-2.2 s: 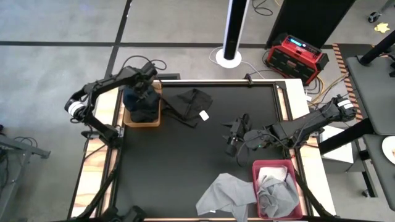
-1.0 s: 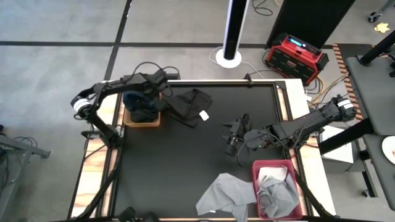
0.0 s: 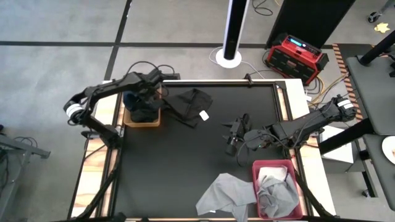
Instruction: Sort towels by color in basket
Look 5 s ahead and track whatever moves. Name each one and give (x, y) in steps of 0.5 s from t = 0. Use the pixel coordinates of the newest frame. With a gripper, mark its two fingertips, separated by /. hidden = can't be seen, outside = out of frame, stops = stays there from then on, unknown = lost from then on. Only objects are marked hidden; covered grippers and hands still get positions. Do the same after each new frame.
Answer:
left gripper: (144, 105)/(146, 106) (131, 101)/(133, 101) (131, 102)/(133, 102) (137, 108)/(139, 108) (139, 110)/(141, 110) (137, 105)/(139, 106) (144, 109)/(146, 109) (162, 126)/(164, 125) (161, 154)/(163, 153) (159, 162)/(161, 160) (161, 163)/(163, 161)
right gripper: (222, 124)/(222, 136) (222, 124)/(222, 136) (222, 124)/(222, 136) (222, 124)/(222, 136) (221, 124)/(222, 136) (221, 124)/(222, 136) (221, 124)/(222, 136) (222, 131)/(223, 142) (223, 148)/(226, 160) (218, 160)/(222, 173) (217, 170)/(221, 179)

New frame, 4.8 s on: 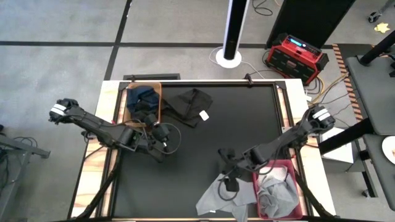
light grey towel: (227, 196) (227, 196) (226, 195) (218, 173) (214, 164) (213, 163) (212, 164) (212, 165) (211, 160) (210, 157) (206, 163)
left gripper: (160, 162)/(162, 161) (162, 164)/(166, 162) (165, 167)/(173, 162) (176, 168)/(185, 155) (187, 165)/(193, 149) (200, 161)/(202, 148) (205, 158)/(206, 151) (205, 157)/(206, 154) (205, 153)/(206, 151) (205, 149)/(205, 148) (204, 155)/(204, 154)
right gripper: (217, 168)/(222, 179) (218, 173)/(221, 179) (219, 177)/(220, 179) (217, 161)/(217, 163) (216, 154)/(215, 156) (214, 155)/(214, 156) (213, 154)/(212, 157) (220, 147)/(218, 155) (228, 139)/(225, 157) (221, 146)/(217, 165) (214, 149)/(209, 163)

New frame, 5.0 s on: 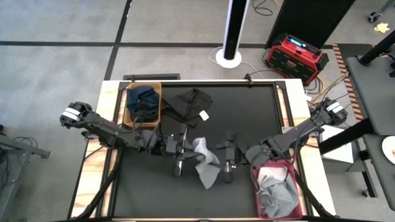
light grey towel: (206, 163) (207, 160) (209, 157) (211, 155) (212, 152) (211, 150) (210, 154) (209, 152) (203, 154) (204, 151) (201, 158)
left gripper: (204, 155)/(204, 154) (204, 154)/(204, 152) (205, 156)/(205, 148) (205, 158)/(206, 145) (205, 160)/(206, 142) (207, 155)/(207, 150) (207, 159)/(207, 157) (203, 156)/(204, 155) (201, 153)/(202, 151) (204, 150)/(204, 149) (203, 156)/(204, 154)
right gripper: (214, 149)/(209, 163) (209, 154)/(209, 157) (211, 152)/(211, 155) (213, 150)/(213, 152) (215, 148)/(215, 150) (214, 146)/(214, 148) (214, 145)/(214, 147) (220, 143)/(216, 155) (224, 143)/(218, 159) (225, 143)/(219, 163) (212, 149)/(208, 163)

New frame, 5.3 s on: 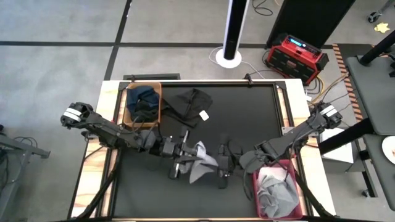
light grey towel: (199, 162) (202, 157) (220, 164) (252, 183) (273, 186) (273, 186) (272, 183) stops
left gripper: (202, 160)/(203, 158) (200, 156)/(202, 142) (197, 148)/(196, 130) stops
right gripper: (204, 152)/(201, 163) (207, 152)/(206, 156) (226, 158)/(226, 160) (252, 173)/(252, 175) (267, 178)/(267, 180) (264, 178)/(264, 180) (260, 176)/(260, 178) (261, 173)/(259, 176) (262, 171)/(258, 176) stops

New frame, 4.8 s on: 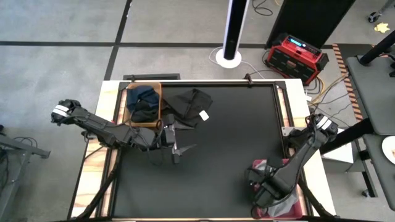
right gripper: (262, 168)/(255, 177) (264, 168)/(257, 178) (266, 169)/(259, 179) (266, 171)/(260, 178) (265, 173)/(262, 178) (266, 176)/(264, 178) (266, 176)/(264, 178) (265, 176)/(263, 178) (266, 175)/(264, 178) (262, 170)/(260, 173) (255, 163)/(252, 167)

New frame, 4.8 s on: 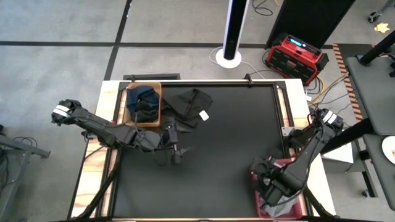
black towel with white tag: (188, 107) (188, 107) (188, 107) (188, 107) (188, 107) (188, 107) (188, 107) (192, 112) (197, 123) (197, 128) (202, 134)
left gripper: (193, 148)/(192, 131) (193, 147)/(192, 130) (192, 138)/(192, 121) (192, 131)/(191, 115) (191, 128)/(191, 113) (190, 124)/(190, 116) (190, 121)/(190, 119) (189, 119)/(189, 117) (187, 114)/(187, 112) (187, 111)/(187, 109) (200, 118)/(200, 116)
right gripper: (260, 166)/(257, 170) (248, 158)/(245, 163) (248, 152)/(245, 157) (249, 149)/(245, 154) (249, 149)/(245, 154) (249, 149)/(245, 154) (249, 149)/(245, 154) (249, 149)/(245, 154) (248, 147)/(244, 153) (246, 139)/(240, 149) (236, 132)/(227, 146)

